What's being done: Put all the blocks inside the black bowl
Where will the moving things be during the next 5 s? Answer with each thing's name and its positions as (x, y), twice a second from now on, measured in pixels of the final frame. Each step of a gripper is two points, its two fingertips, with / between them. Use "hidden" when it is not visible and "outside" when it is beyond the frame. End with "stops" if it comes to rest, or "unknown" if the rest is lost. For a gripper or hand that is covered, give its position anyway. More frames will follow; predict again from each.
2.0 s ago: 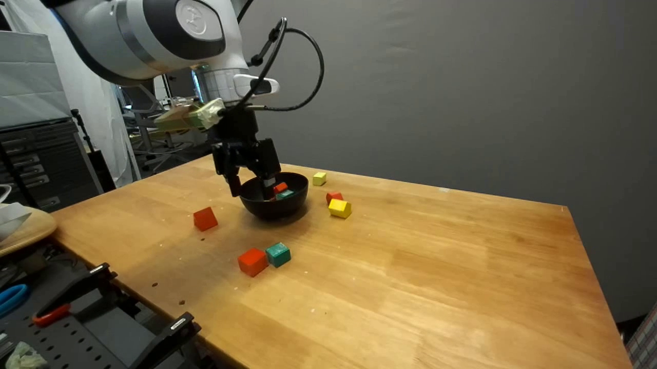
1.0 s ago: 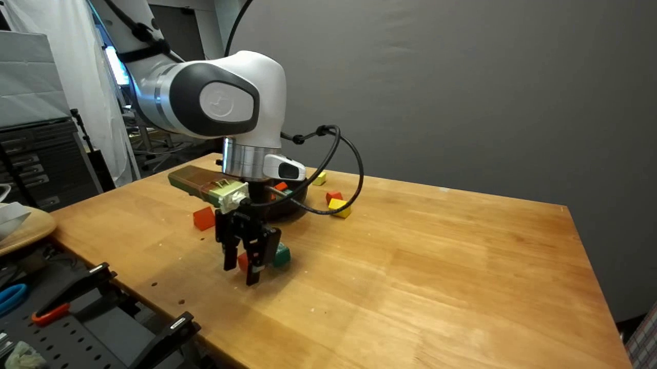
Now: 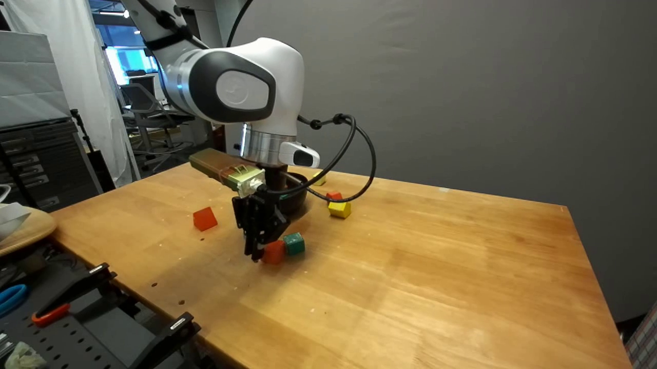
red cube: (272, 252) (272, 252) (272, 252) (272, 257) (275, 210) (269, 154) (273, 187) (272, 193) stops
gripper: (256, 260)/(251, 256) (271, 256)/(248, 242) (290, 250)/(264, 239) (286, 263)/(272, 256) (290, 219)/(275, 216) (282, 150)/(269, 149) (293, 172)/(271, 169) (293, 129)/(260, 132) (291, 130)/(256, 134) (313, 134)/(280, 140) (330, 151)/(300, 154)

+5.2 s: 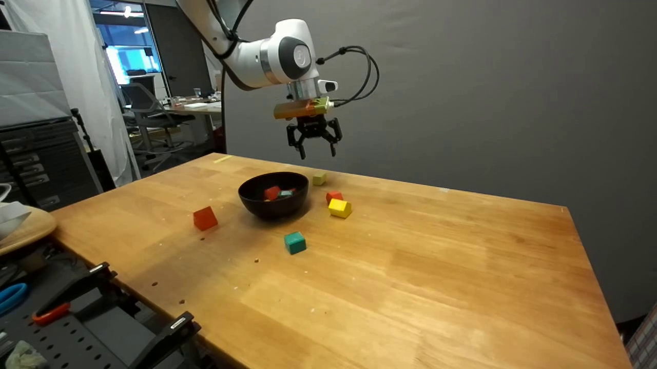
small pale yellow block: (319, 178) (319, 178) (319, 178) (321, 174) (324, 155) (303, 138) (264, 166) (261, 191) (260, 200) stops
gripper: (333, 156)/(305, 159) (339, 165)/(312, 167) (339, 173)/(313, 174) (328, 184)/(316, 184) (333, 159)/(324, 159) (312, 145)/(301, 144) (273, 176)/(262, 173) (259, 196)/(236, 186) (285, 166)/(257, 159) (303, 163)/(273, 159) (328, 177)/(303, 167)

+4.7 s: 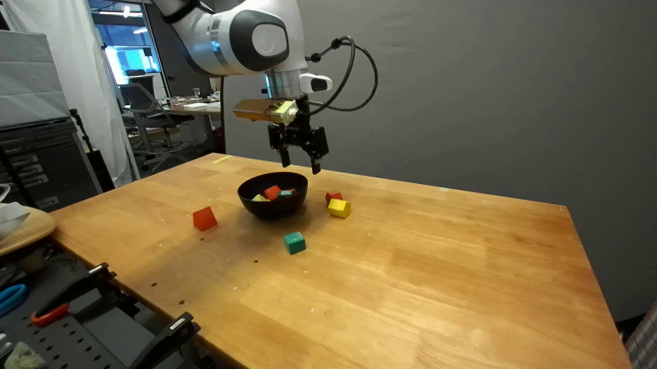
red hexagonal block: (335, 198) (335, 198) (335, 198) (334, 196) (331, 192) (329, 189) (316, 177) (291, 184) (267, 191) stops
gripper: (316, 173)/(288, 168) (337, 177)/(314, 166) (338, 189)/(318, 176) (339, 201)/(320, 187) (339, 206)/(321, 191) (334, 205)/(325, 197) (319, 161)/(310, 156) (266, 152)/(257, 146) (266, 180)/(254, 171) (253, 171)/(235, 158) (223, 202)/(209, 189)

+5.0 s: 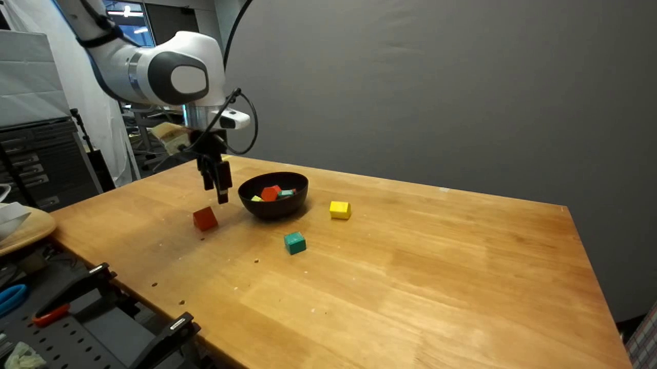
gripper: (223, 202)/(209, 189) (223, 226)/(213, 215) (197, 233)/(195, 218) (204, 236)/(200, 223) (214, 234)/(210, 226) (216, 216)/(214, 213) (224, 198)/(223, 196) (224, 205)/(217, 200) (242, 192)/(215, 190) (246, 177)/(208, 181) (239, 181)/(199, 185)

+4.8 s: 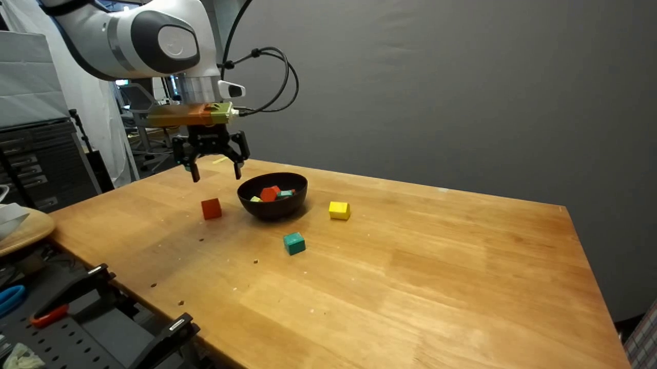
red wedge block: (211, 209) (211, 209) (211, 209) (211, 209) (211, 209) (211, 209) (211, 209) (211, 209) (211, 209) (211, 209) (212, 189)
gripper: (238, 178)/(199, 181) (240, 180)/(204, 188) (238, 191)/(203, 198) (239, 186)/(205, 191) (247, 172)/(215, 181) (233, 172)/(200, 183) (233, 188)/(200, 196) (229, 197)/(196, 200) (225, 205)/(195, 208) (219, 211)/(202, 212) (219, 203)/(202, 204)

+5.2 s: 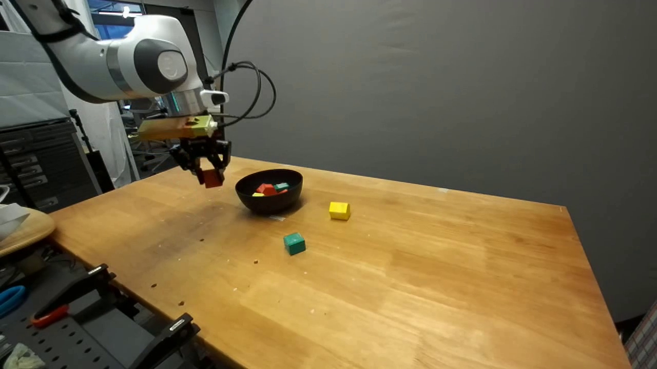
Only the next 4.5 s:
red wedge block: (212, 178) (239, 180) (266, 183) (291, 184) stops
gripper: (221, 180)/(204, 182) (259, 134)/(243, 137) (290, 157)/(267, 158) (318, 143)/(291, 147) (340, 169)/(314, 172) (335, 187)/(306, 190) (339, 182)/(308, 188) (335, 186)/(303, 192) (344, 201)/(310, 204) (351, 206)/(328, 206)

